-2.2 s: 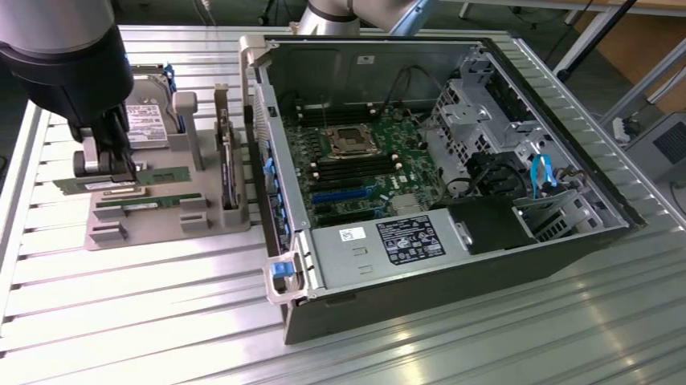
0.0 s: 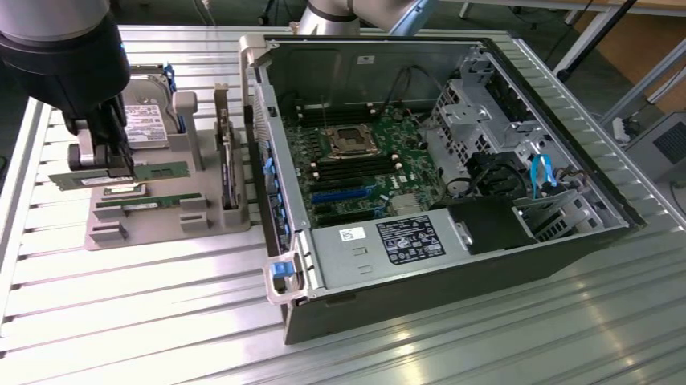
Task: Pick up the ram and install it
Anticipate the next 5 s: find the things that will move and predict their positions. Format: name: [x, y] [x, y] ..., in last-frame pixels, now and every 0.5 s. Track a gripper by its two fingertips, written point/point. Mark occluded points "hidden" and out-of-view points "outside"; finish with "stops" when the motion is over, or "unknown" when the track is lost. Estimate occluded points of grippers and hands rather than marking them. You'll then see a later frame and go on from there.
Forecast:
green RAM stick: [122, 175] [122, 175] [121, 174] [120, 172] [120, 171] [119, 170] [118, 169] [117, 168] [117, 167] stops
gripper: [122, 168]/[121, 169] [121, 167]/[121, 168] [120, 165]/[120, 167] [120, 164]/[120, 166] [119, 163]/[119, 164] [119, 162]/[118, 163] [118, 160]/[118, 162] [117, 159]/[117, 160] [116, 157]/[116, 159] stops

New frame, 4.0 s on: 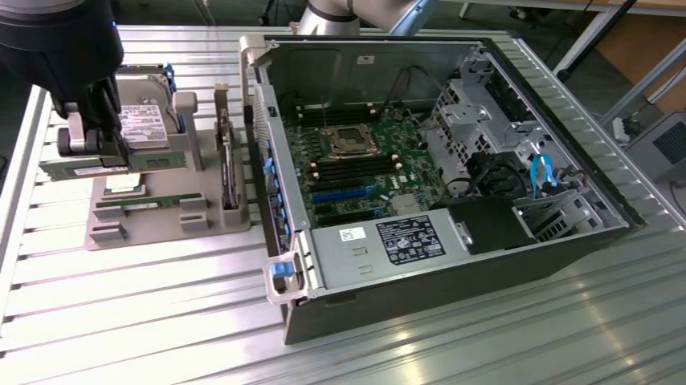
green RAM stick: [117, 167] [115, 164] [114, 162] [113, 161] [112, 159] [111, 157] [109, 155] [109, 153] [107, 151] stops
gripper: [116, 157]/[116, 159] [115, 155]/[115, 157] [114, 153]/[114, 154] [113, 151]/[113, 153] [112, 149]/[112, 151] [112, 147]/[111, 149] [110, 145]/[110, 147] [109, 143]/[109, 145] [108, 141]/[108, 143] stops

